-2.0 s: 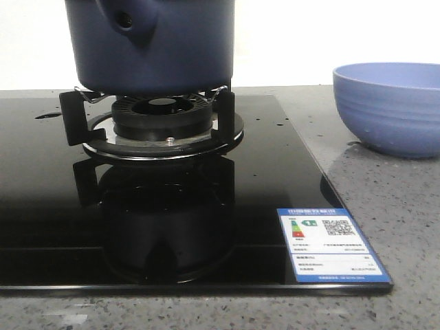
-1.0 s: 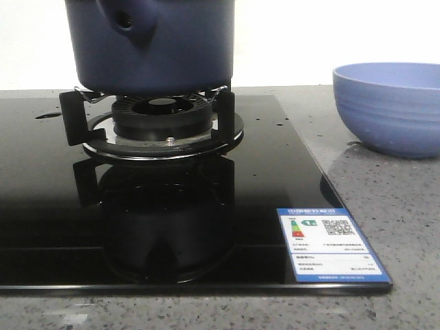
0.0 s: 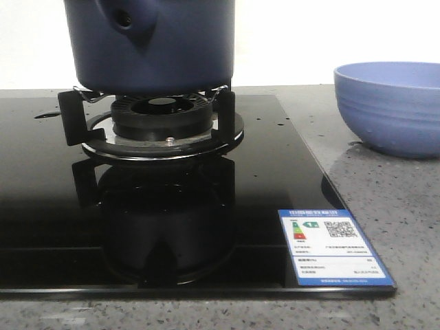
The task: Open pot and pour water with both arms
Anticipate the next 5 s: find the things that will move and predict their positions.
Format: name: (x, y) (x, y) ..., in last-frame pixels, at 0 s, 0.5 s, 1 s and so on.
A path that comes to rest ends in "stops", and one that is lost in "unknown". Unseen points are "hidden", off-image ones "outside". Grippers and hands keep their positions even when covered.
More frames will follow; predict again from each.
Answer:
light blue ribbed bowl: (396, 109) (396, 109) (396, 109) (396, 109) (396, 109) (396, 109) (396, 109) (396, 109) (396, 109) (398, 108) (393, 52)

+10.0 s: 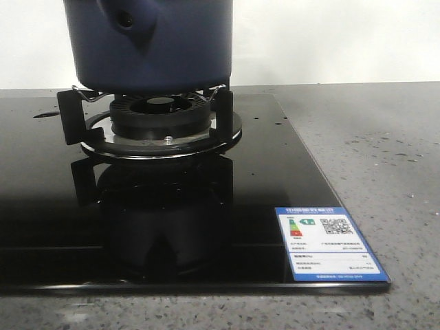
light blue ribbed bowl: hidden (394, 76) (394, 100) (395, 110) stops

